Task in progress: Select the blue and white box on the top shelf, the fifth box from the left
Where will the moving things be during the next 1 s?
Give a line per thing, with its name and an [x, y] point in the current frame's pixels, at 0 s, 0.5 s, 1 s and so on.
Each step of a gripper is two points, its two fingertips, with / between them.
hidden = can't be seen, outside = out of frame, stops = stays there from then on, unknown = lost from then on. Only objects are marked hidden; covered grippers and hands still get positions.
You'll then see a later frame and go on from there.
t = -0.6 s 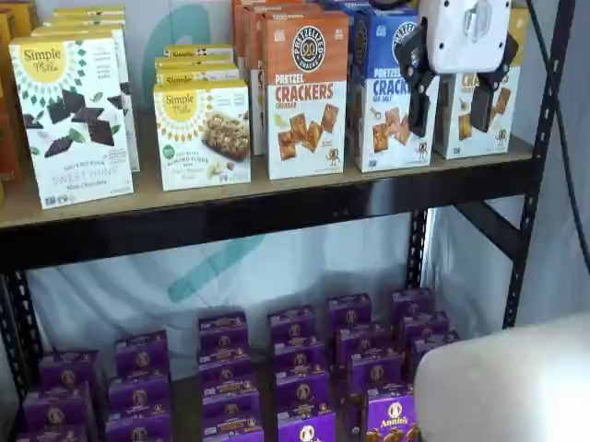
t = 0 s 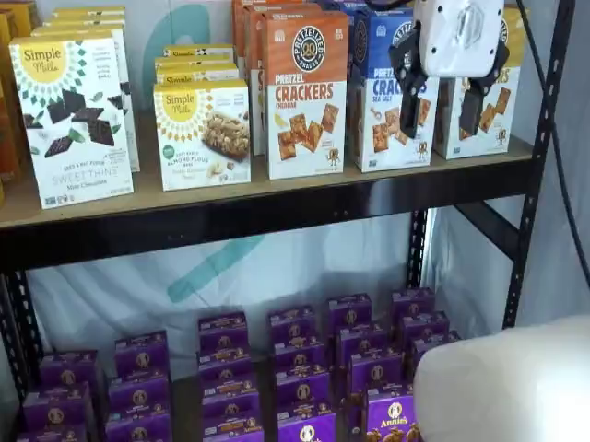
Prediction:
robot gripper: [409, 137]/[469, 134] [403, 113]/[461, 106] [392, 74]/[449, 66]

